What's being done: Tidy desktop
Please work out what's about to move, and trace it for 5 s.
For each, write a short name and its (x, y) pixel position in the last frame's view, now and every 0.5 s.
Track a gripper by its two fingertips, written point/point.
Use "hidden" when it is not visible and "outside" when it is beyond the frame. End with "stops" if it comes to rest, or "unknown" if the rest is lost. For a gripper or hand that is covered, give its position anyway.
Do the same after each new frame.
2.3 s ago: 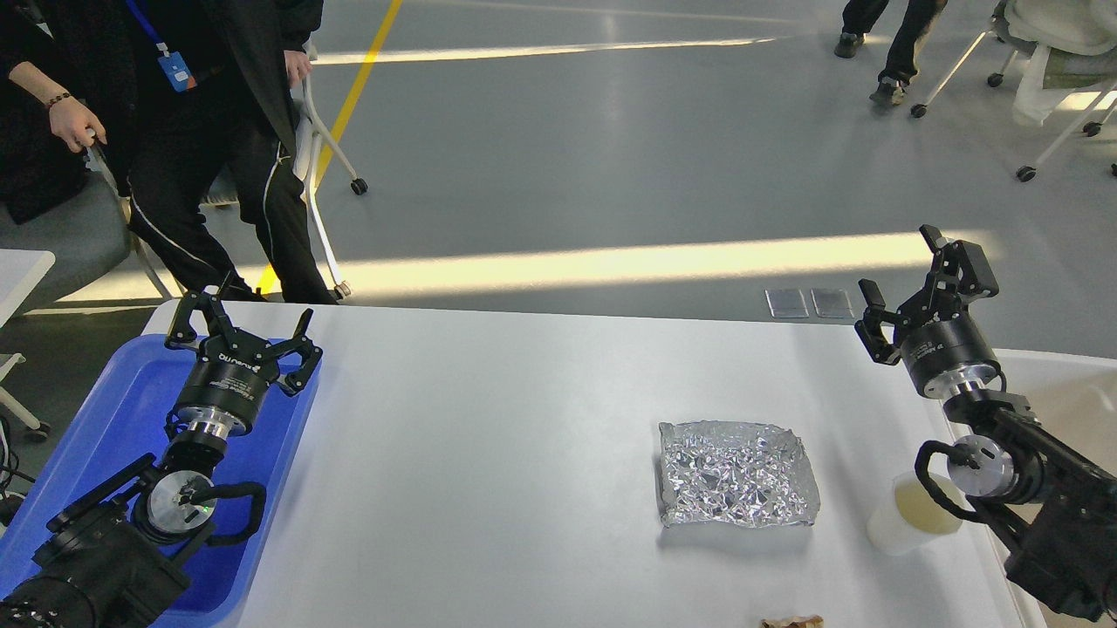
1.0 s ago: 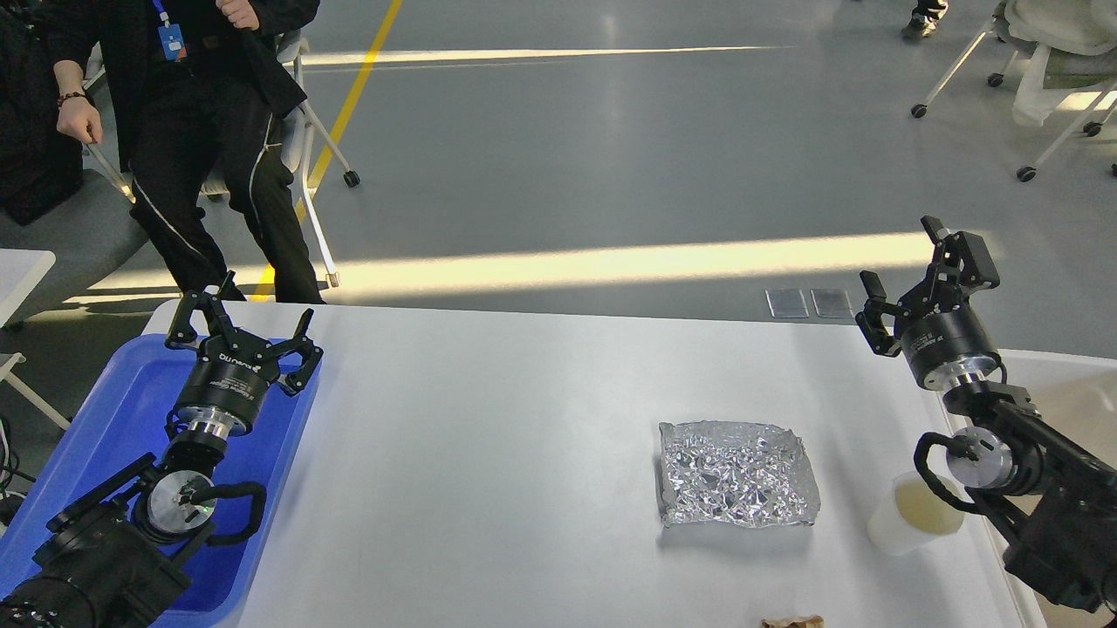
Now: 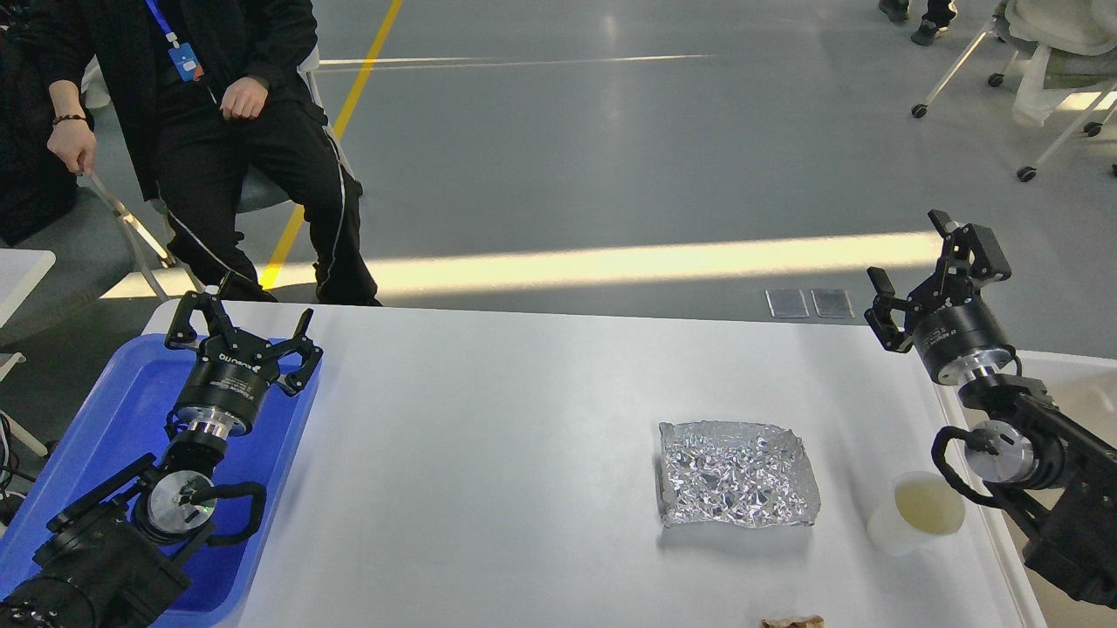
robot's right gripper: (950, 209)/(890, 260) (931, 209)/(877, 263) (875, 216)/(859, 276) (836, 254)/(865, 289) (851, 360)/(902, 353) (907, 430)/(964, 414) (951, 445)/(1018, 448) (944, 455)/(1009, 458) (918, 473)/(973, 476) (936, 479)/(936, 479) (934, 485)/(934, 485)

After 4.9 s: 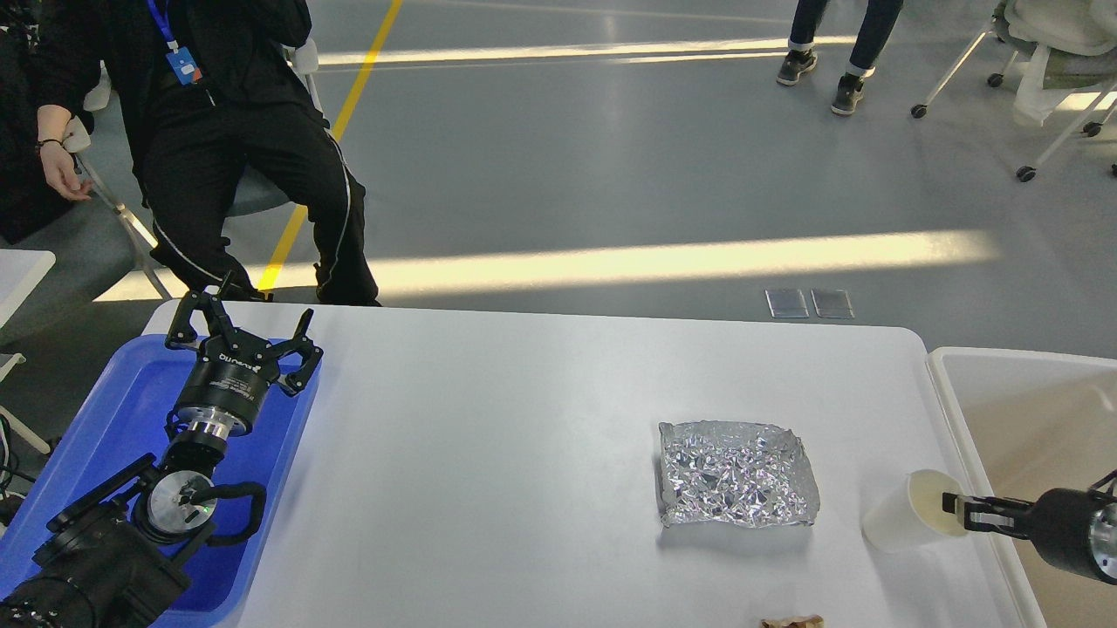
white paper cup: (916, 509) (914, 499) (970, 433) (1024, 367) (1057, 341) hidden hidden hidden hidden hidden (1107, 503)
robot's right gripper: (935, 485)/(935, 485) (937, 476)/(937, 476) (995, 402)/(995, 402) (1051, 325)/(1051, 325) (1086, 309)/(1086, 309) outside outside outside outside outside outside

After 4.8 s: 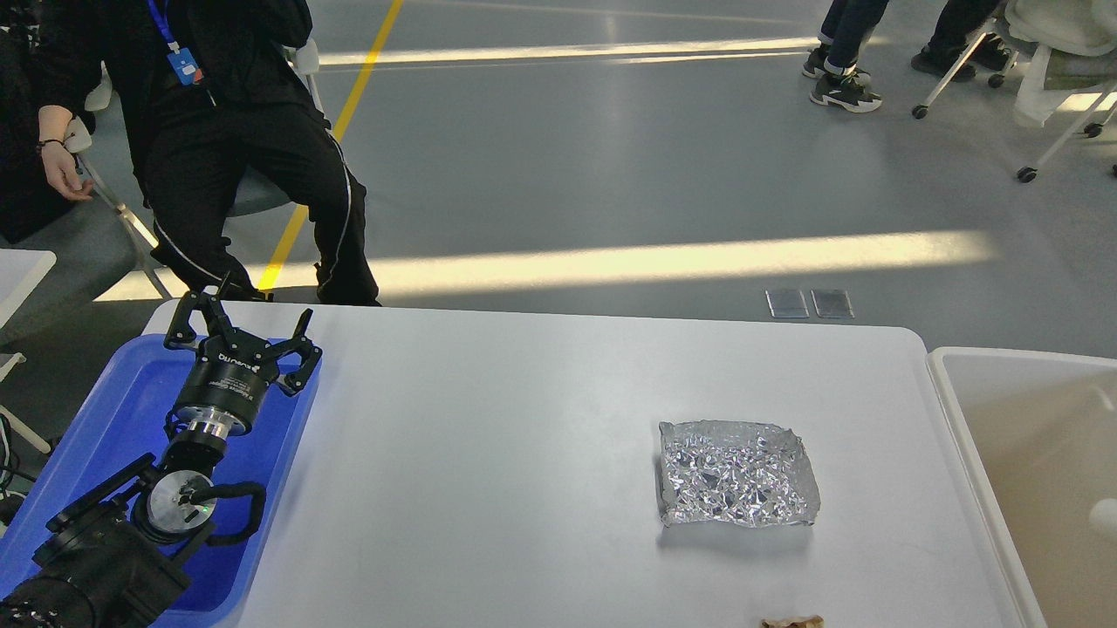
white paper cup: (1110, 520) (1101, 476) (1093, 473) hidden hidden hidden hidden hidden hidden hidden hidden
robot's right gripper: outside outside outside outside outside outside outside outside outside outside/(1084, 316) (1077, 270)/(995, 310)

